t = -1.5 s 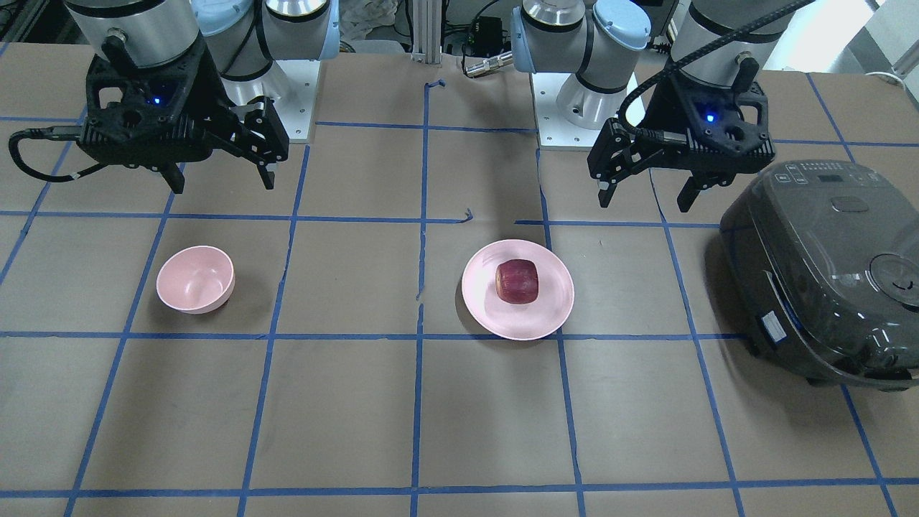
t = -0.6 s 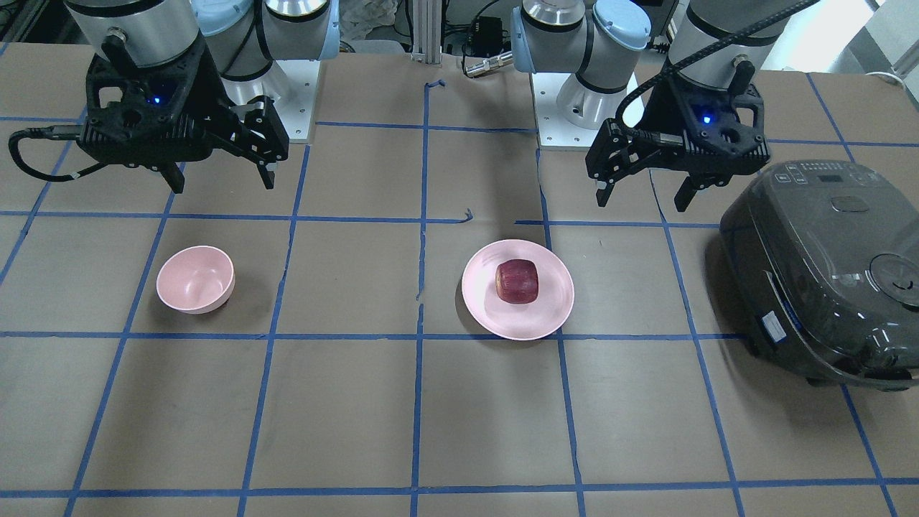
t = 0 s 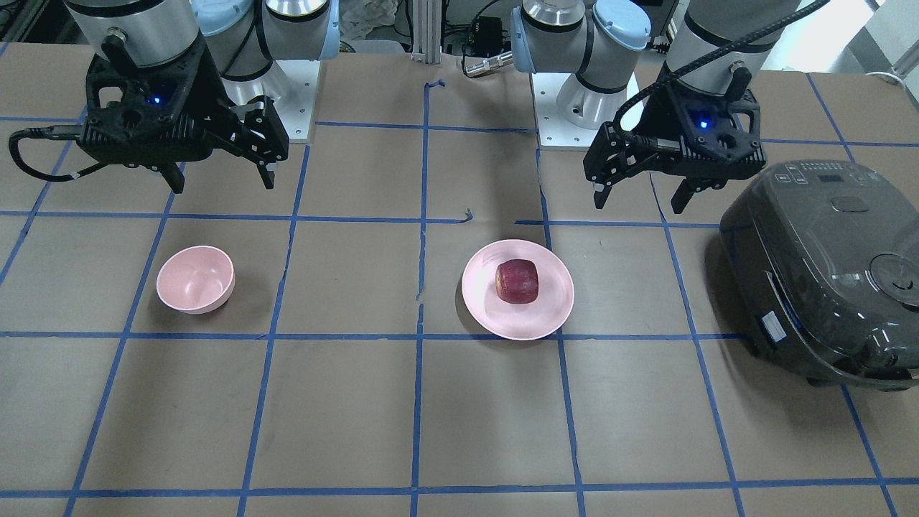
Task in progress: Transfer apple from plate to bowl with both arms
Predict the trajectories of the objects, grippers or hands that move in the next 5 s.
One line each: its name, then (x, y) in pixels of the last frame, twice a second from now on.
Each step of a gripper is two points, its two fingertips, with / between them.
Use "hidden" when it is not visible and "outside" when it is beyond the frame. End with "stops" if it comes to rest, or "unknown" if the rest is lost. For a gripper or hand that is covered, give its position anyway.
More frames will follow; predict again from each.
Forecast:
robot's left gripper: (672, 211)/(602, 206) (671, 209)/(601, 204) (671, 210)/(601, 205) (650, 221)/(583, 219) (574, 259)/(517, 261) (536, 278)/(485, 281) (536, 281)/(486, 285) (534, 289)/(486, 293) (535, 298)/(499, 301) (553, 298)/(512, 301) (549, 294)/(507, 296)
robot's right gripper: (267, 182)/(185, 186) (267, 182)/(185, 186) (267, 182)/(185, 186) (267, 182)/(185, 186) (268, 182)/(185, 186) (268, 183)/(186, 187) (267, 190)/(187, 193) (198, 221)/(127, 220) (176, 263)/(121, 260) (198, 282)/(157, 280) (175, 285)/(171, 285)

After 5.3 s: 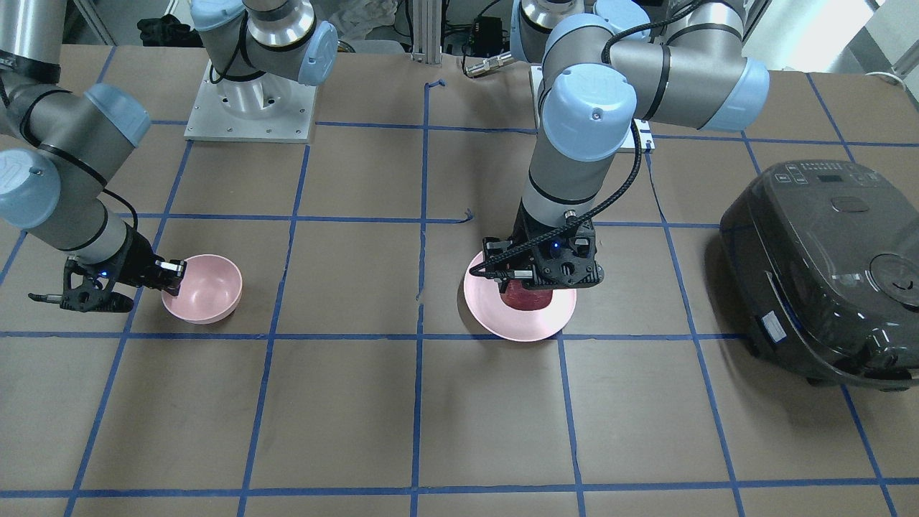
dark red apple: (527, 289) (525, 288) (524, 287) (509, 284) (450, 274) (390, 265) (355, 262) (347, 266) (345, 272) stops
small pink bowl: (202, 289) (254, 286) (305, 282) (345, 280) stops
robot's left gripper: (547, 291)/(504, 294) (543, 288)/(500, 290) (543, 288)/(501, 290) (539, 288)/(497, 289) (496, 273)/(454, 275) (413, 261)/(372, 264) (359, 263)/(320, 265) (356, 269)/(318, 272) (362, 275)/(323, 279) (370, 276)/(322, 278) (430, 292)/(374, 295)
robot's right gripper: (177, 290)/(173, 290) (246, 291)/(243, 291) (310, 282)/(308, 283) (322, 282)/(314, 283) (297, 279)/(244, 283) (239, 200)/(164, 202) (220, 175)/(137, 176) stops

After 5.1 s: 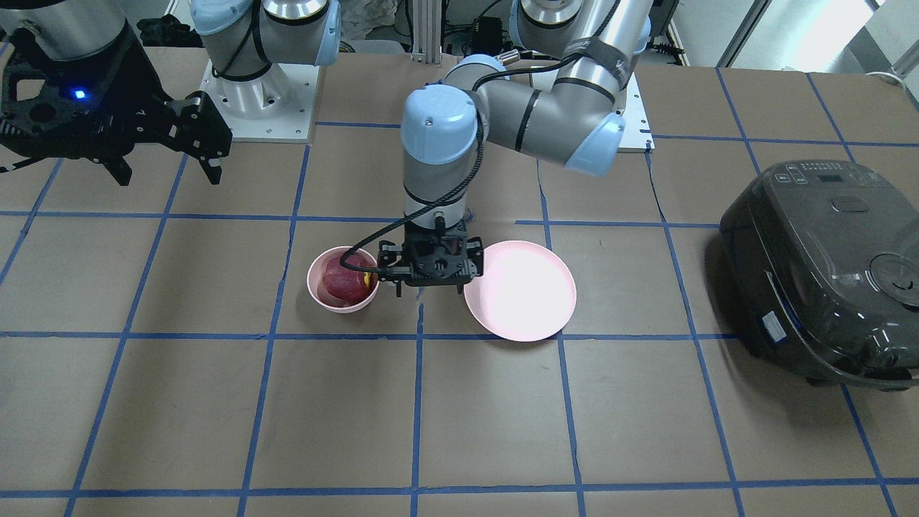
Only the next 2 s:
robot's left gripper: (458, 296)/(401, 299) (602, 269)/(542, 272) (661, 215)/(595, 218) (664, 202)/(597, 204) (666, 199)/(598, 201)

